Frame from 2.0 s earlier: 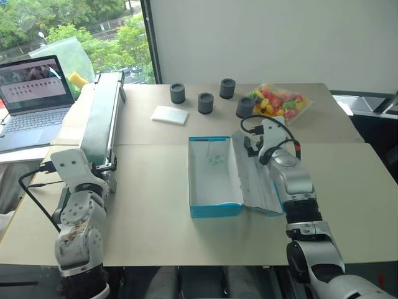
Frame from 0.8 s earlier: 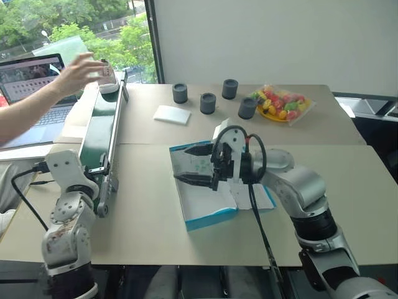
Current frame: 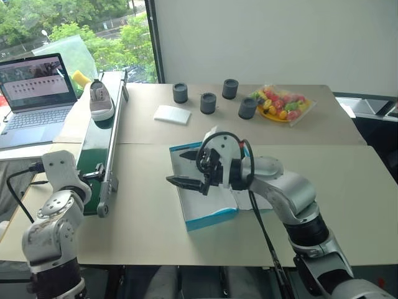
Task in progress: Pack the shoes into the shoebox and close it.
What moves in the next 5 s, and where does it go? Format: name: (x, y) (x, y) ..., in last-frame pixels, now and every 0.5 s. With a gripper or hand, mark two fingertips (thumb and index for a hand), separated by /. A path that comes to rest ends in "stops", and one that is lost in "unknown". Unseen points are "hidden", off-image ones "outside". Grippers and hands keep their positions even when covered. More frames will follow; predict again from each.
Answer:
grey shoe with white sole: (101, 102) (96, 120) (90, 142) (87, 155) (96, 159) (120, 171) (143, 183) (154, 185) (157, 186) (158, 187) (158, 188)
left gripper: (68, 167)/(101, 164) (67, 166)/(99, 163) (67, 169)/(99, 168) (73, 173)/(100, 172) (82, 168)/(103, 167) (96, 159)/(119, 157) (111, 151)/(135, 147) (117, 155)/(143, 152) (124, 174)/(151, 171) (138, 183)/(163, 181) (141, 183)/(166, 183)
right gripper: (166, 178)/(179, 155) (166, 176)/(180, 153) (165, 175)/(178, 153) (165, 173)/(179, 151) (167, 164)/(182, 144) (172, 148)/(189, 135) (177, 132)/(196, 125) (180, 126)/(200, 121) (182, 127)/(201, 122) (183, 126)/(203, 121) (186, 124)/(206, 120)

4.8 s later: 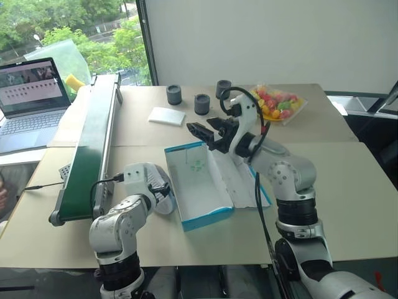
grey shoe with white sole: (159, 188) (157, 189) (155, 188) (153, 188) (123, 183) (130, 153) (131, 133) (138, 131) (147, 124) (149, 120) (152, 117)
left gripper: (142, 184)/(167, 183) (141, 181)/(165, 184) (140, 181)/(158, 183) (140, 181)/(152, 182) (114, 181)/(126, 181) (122, 158)/(133, 158) (120, 142)/(128, 140) (121, 141)/(127, 138) (128, 138)/(135, 134) (131, 135)/(137, 132) (133, 133)/(139, 129)
right gripper: (186, 124)/(206, 120) (185, 124)/(205, 120) (187, 123)/(207, 119) (189, 121)/(209, 118) (187, 121)/(208, 118) (186, 122)/(206, 119) (188, 119)/(201, 117) (184, 116)/(190, 100) (174, 125)/(178, 100) (169, 123)/(172, 105) (164, 122)/(165, 110)

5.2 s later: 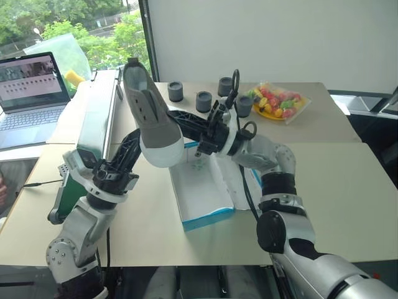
grey shoe with white sole: (153, 116) (153, 113) (169, 139) (192, 166) (211, 175) (208, 175) stops
grey shoe with white sole: hidden hidden hidden hidden hidden hidden hidden hidden (95, 85) (91, 103) (86, 120)
left gripper: (134, 132)/(141, 129) (137, 130)/(145, 135) (143, 157)/(155, 167) (152, 188)/(164, 201) (159, 198)/(171, 213) (144, 179)/(158, 190) (106, 158)/(127, 162) (79, 164)/(105, 163) (57, 168)/(89, 165) (62, 172)/(93, 169) (66, 175)/(97, 172)
right gripper: (164, 120)/(164, 111) (165, 114)/(166, 108) (180, 135)/(182, 130) (199, 160)/(202, 156) (213, 169)/(219, 165) (203, 147)/(221, 139) (193, 124)/(216, 115) (176, 144)/(198, 131) (163, 161)/(183, 145) stops
human hand: (3, 179)/(6, 187) (1, 184)/(3, 191) outside outside outside outside outside outside (55, 77)/(50, 65) outside outside

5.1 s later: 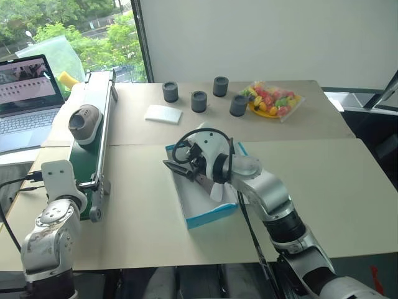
grey shoe with white sole: (85, 124) (79, 148) (73, 156) (83, 117) (168, 123) (167, 121) (174, 121) (187, 121) (186, 122) (183, 121) (182, 124)
left gripper: (67, 176)/(98, 173) (67, 178)/(98, 176) (64, 171)/(88, 169) (79, 136)/(98, 135) (158, 142)/(181, 142) (157, 139)/(179, 139) (162, 139)/(183, 140) (170, 141)/(191, 145) (168, 141)/(189, 145) stops
right gripper: (163, 161)/(183, 145) (164, 161)/(184, 146) (166, 158)/(186, 142) (173, 148)/(187, 132) (195, 128)/(188, 110) (184, 126)/(176, 108) (178, 132)/(169, 117) (174, 139)/(165, 126) (173, 138)/(164, 125) stops

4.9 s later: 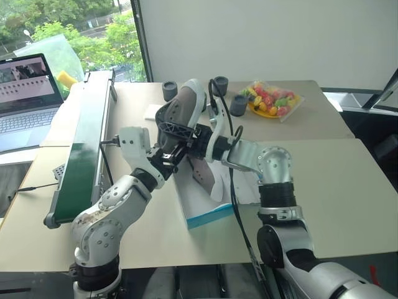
grey shoe with white sole: (180, 120) (190, 137) (189, 137) (189, 134) (191, 132) (200, 142) (198, 164) (196, 172) (194, 181) (196, 184) (195, 184)
left gripper: (164, 140)/(185, 143) (175, 148)/(196, 151) (174, 148)/(196, 151) (173, 148)/(195, 151) (168, 147)/(192, 151) (159, 164)/(183, 175) (152, 195)/(172, 213) (156, 193)/(177, 211) (161, 190)/(182, 209) (162, 186)/(183, 204) (165, 183)/(184, 203)
right gripper: (169, 138)/(159, 125) (187, 132)/(180, 120) (189, 132)/(183, 121) (190, 131)/(186, 122) (192, 129)/(187, 121) (195, 140)/(191, 133) (186, 166)/(182, 159) (185, 157)/(186, 150) (184, 149)/(190, 141) (234, 181)/(241, 173) (242, 207)/(247, 198)

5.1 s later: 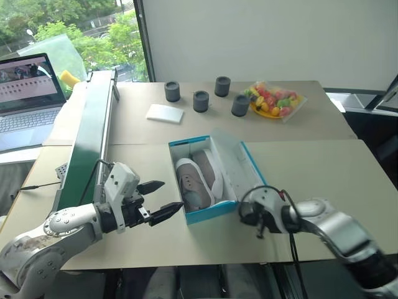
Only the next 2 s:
blue shoebox with hinged lid: (216, 176) (213, 170) (202, 168) stops
left gripper: (165, 183)/(184, 202) (164, 182)/(183, 202) (164, 181)/(183, 201) (162, 182)/(182, 201) (157, 184)/(179, 201)
right gripper: (240, 210)/(244, 202) (235, 176)/(239, 171) (221, 131)/(226, 127) (186, 171)/(195, 164) (170, 166)/(181, 158)

